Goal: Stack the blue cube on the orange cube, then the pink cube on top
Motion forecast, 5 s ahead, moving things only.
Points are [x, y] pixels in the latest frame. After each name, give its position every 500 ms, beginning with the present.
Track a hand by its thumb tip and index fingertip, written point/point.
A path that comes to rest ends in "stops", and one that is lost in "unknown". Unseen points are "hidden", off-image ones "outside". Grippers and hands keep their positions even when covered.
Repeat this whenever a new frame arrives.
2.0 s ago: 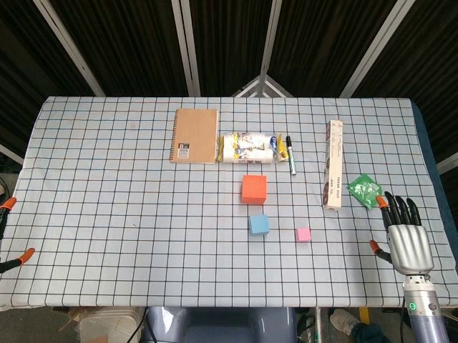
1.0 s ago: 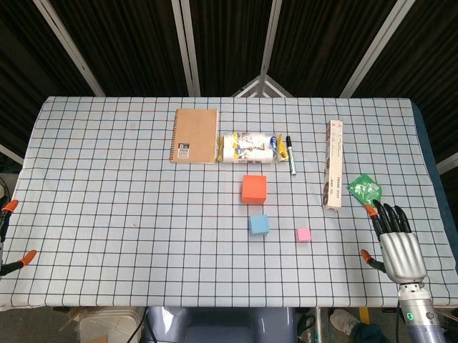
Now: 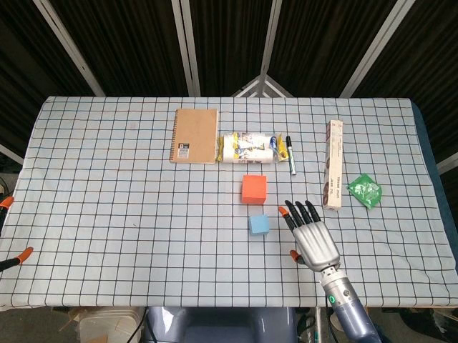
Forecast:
blue cube: [258, 225] [258, 225] [258, 225] [258, 225] [258, 225] [259, 227] [260, 226] [266, 213] [251, 194] [238, 180] [242, 181]
left robot hand: [32, 248]/[12, 198] [28, 247]/[7, 197] [26, 246]/[4, 196] [27, 246]/[6, 196] [27, 245]/[5, 195] [28, 244]/[7, 194] [29, 245]/[8, 195] [30, 246]/[10, 196] [28, 246]/[6, 196] [25, 244]/[2, 194] [23, 244]/[0, 193]
right robot hand: [291, 251]/[279, 207] [273, 243]/[259, 202] [270, 242]/[260, 210] [270, 239]/[260, 211] [266, 239]/[256, 212] [264, 236]/[258, 216] [265, 234]/[258, 214] [270, 224]/[263, 202] [255, 203]/[248, 182] [241, 189]/[235, 168] [245, 189]/[238, 168]

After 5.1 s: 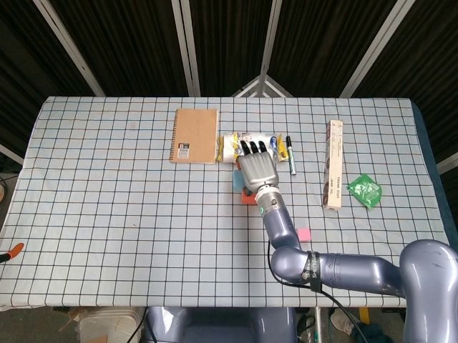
blue cube: [243, 181] [246, 180] [250, 182] [251, 182] [251, 182] [252, 182] [254, 182] stops
right robot hand: [245, 189]/[239, 169] [249, 189]/[242, 168] [253, 190]/[247, 170] [254, 191]/[248, 170] [254, 190]/[248, 170] [255, 190]/[250, 170] [257, 190]/[251, 170] [257, 191]/[252, 170] [259, 191]/[254, 171] [260, 191]/[254, 167] [263, 193]/[254, 158]

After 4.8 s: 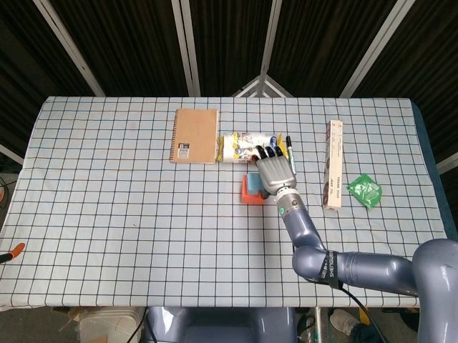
right robot hand: [261, 192]/[253, 159] [266, 196]/[255, 156] [302, 202]/[297, 158] [311, 230]/[304, 190] [315, 247]/[307, 212] [312, 247]/[305, 218] [309, 247]/[304, 222] [306, 242]/[303, 222] [305, 242]/[302, 224] [305, 241]/[302, 227] [305, 238]/[303, 223]

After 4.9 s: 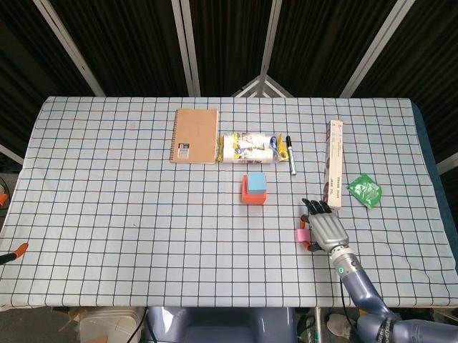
pink cube: [303, 236] [308, 213] [299, 193] [270, 181] [256, 179] [254, 179] [254, 179] [256, 178] stops
right robot hand: [304, 242]/[302, 228] [309, 220]/[307, 205] [300, 200]/[298, 185] [271, 188]/[269, 172] [258, 185]/[256, 170] [256, 186]/[254, 171] [255, 185]/[253, 170] [258, 184]/[255, 169] stops

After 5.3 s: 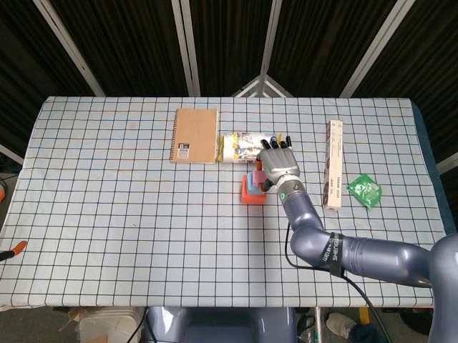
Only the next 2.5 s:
right robot hand: [262, 185]/[259, 169] [264, 188]/[258, 158] [275, 200]/[267, 161] [308, 216]/[300, 172] [359, 258]/[356, 213] [392, 264]/[399, 218]

